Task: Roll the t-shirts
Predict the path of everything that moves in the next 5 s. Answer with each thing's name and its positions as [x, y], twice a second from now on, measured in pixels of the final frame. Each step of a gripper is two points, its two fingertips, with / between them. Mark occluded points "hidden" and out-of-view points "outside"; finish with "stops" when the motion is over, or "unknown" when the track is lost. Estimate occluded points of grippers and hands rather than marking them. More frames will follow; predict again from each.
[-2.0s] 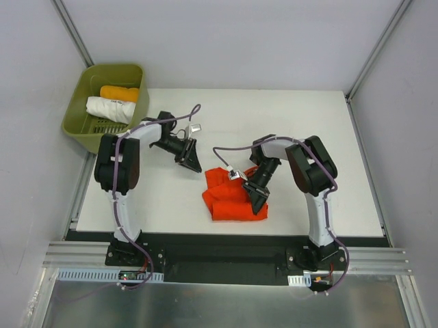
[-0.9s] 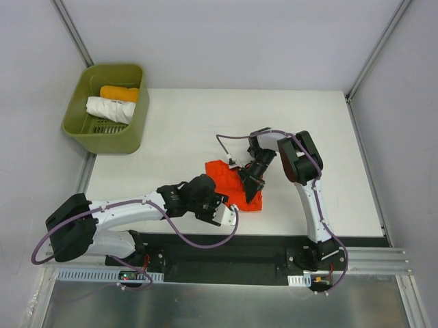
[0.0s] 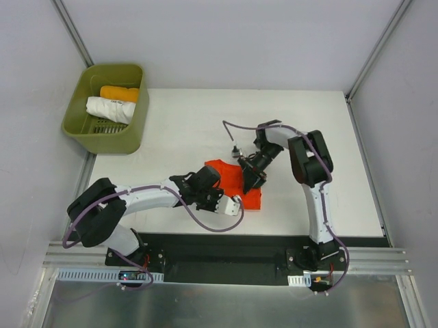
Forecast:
red-orange t-shirt: [233, 186] [235, 183] [233, 184] [231, 184] [230, 185] [233, 197] [236, 199] [239, 203] [240, 201] [241, 199] [243, 198]
robot's left gripper: [214, 203]/[214, 205] [219, 199]/[219, 200] [219, 199]/[219, 200] [219, 197]/[219, 198] [217, 194]/[217, 194] [218, 198]/[218, 198] [215, 185]/[217, 186] [202, 171]/[206, 177] [226, 190]/[224, 208] [229, 196]/[226, 212] [229, 200]/[228, 204]
robot's right gripper: [245, 193]/[250, 195] [285, 157]/[303, 139] [262, 197]/[268, 174] [250, 205]/[248, 182] [246, 195]/[246, 192] [254, 208]/[252, 206] [253, 203]/[252, 202] [257, 205]/[257, 204] [256, 201]/[257, 201] [255, 199]/[256, 199] [261, 180]/[266, 180]

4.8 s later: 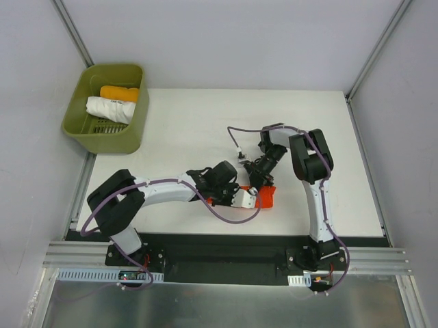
red-orange t-shirt: [241, 197] [247, 202] [247, 205] [247, 205] [247, 205] [243, 205] [241, 204] [241, 201] [241, 198] stops
robot's left gripper: [229, 199]/[228, 203] [235, 201]/[235, 204] [236, 205]/[235, 207] [237, 205]/[236, 208] [236, 202]/[236, 206] [235, 199]/[235, 203] [228, 196]/[229, 202] [223, 171]/[225, 194] [238, 183]/[236, 206] [244, 187]/[241, 207] [246, 195]/[245, 199]
robot's right gripper: [253, 197]/[258, 198] [300, 147]/[317, 130] [274, 205]/[278, 184] [267, 223]/[265, 199] [259, 221]/[257, 197] [257, 219]/[257, 198] [256, 211]/[255, 207] [257, 204]/[257, 202] [255, 201]/[255, 200] [253, 199]/[254, 199] [254, 196]/[256, 196]

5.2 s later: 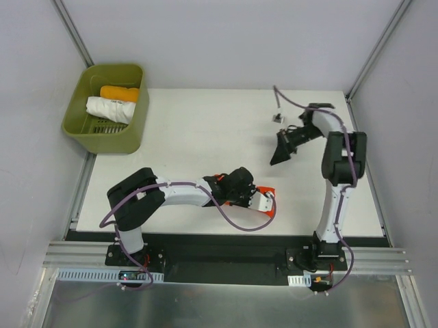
red-orange t-shirt: [244, 195] [218, 164] [150, 115] [130, 107] [112, 100] [108, 112] [109, 118] [108, 122] [108, 123] [107, 129] [106, 131]
robot's left gripper: [246, 195]/[245, 199] [219, 160]/[219, 165] [147, 108]/[150, 113] [117, 93]/[121, 97] [105, 95]/[107, 100] [107, 108]/[109, 112] [112, 116]/[113, 120] [114, 122]/[114, 127] [112, 115]/[113, 129] [111, 113]/[113, 135] [99, 100]/[112, 122]
robot's right gripper: [271, 164]/[274, 159] [309, 157]/[318, 149] [306, 167]/[314, 160] [305, 177]/[313, 171] [312, 192]/[323, 184] [318, 193]/[330, 185] [319, 201]/[332, 193] [322, 199]/[335, 191] [323, 199]/[336, 191] [324, 192]/[338, 184] [319, 179]/[333, 171]

